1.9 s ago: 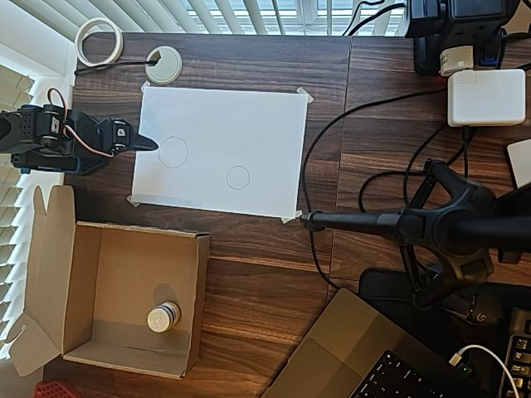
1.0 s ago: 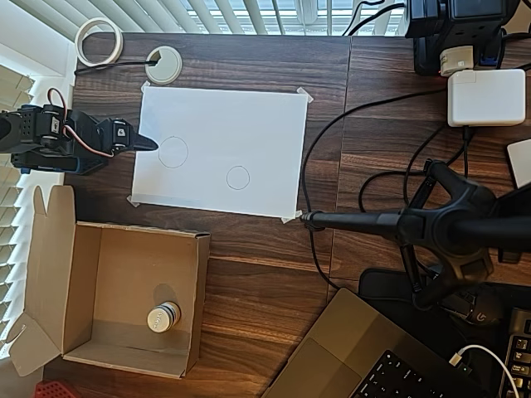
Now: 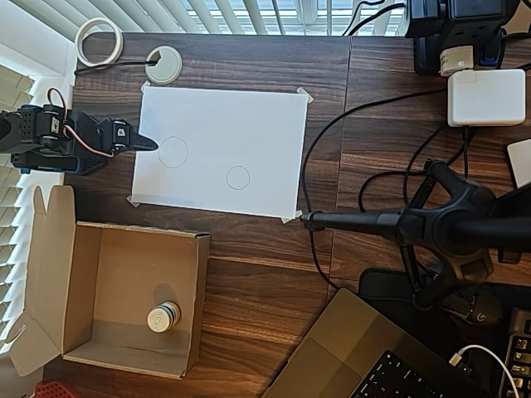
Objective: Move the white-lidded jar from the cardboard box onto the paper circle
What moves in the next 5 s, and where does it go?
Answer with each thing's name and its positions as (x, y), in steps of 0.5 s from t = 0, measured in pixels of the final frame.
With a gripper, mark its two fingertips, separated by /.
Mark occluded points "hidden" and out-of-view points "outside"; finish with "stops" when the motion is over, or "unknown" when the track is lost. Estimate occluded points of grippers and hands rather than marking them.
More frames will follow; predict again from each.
black robot gripper: (158, 146)/(157, 148) (158, 146)/(157, 148) (159, 146)/(157, 148) (176, 138)/(161, 150) (171, 141)/(166, 172) (164, 234)/(143, 263) (157, 325)/(121, 345) (171, 322)/(135, 344) (184, 318)/(149, 342) (185, 312)/(153, 335) (184, 310)/(155, 331)

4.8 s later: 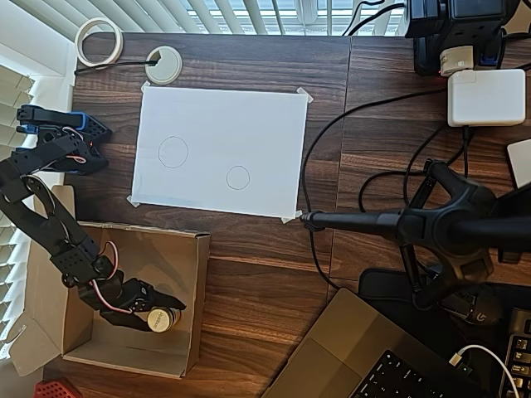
white-lidded jar: (163, 317) (161, 316) (159, 314) (157, 313) (151, 325) (192, 241) (201, 176) (222, 174) (229, 177) stops
black robot gripper: (186, 308)/(155, 330) (181, 314)/(155, 332) (177, 320)/(154, 333) (174, 320)/(152, 332) (168, 332)/(142, 347) (207, 232)/(189, 264) (216, 163)/(208, 193) (237, 162)/(230, 189) (245, 164)/(239, 192) stops

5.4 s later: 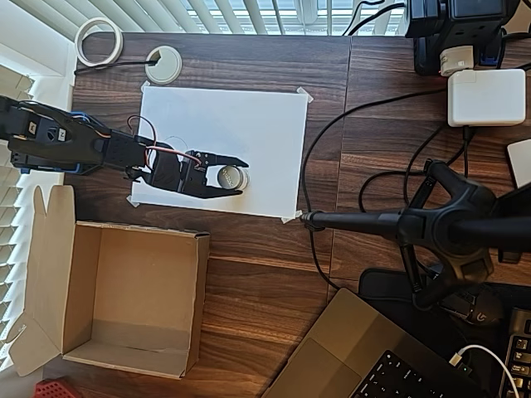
black robot gripper: (249, 166)/(243, 192) (237, 148)/(232, 179) (225, 129)/(221, 165) (199, 134)/(196, 157) (174, 139)/(172, 149) (158, 142)/(157, 145) stops

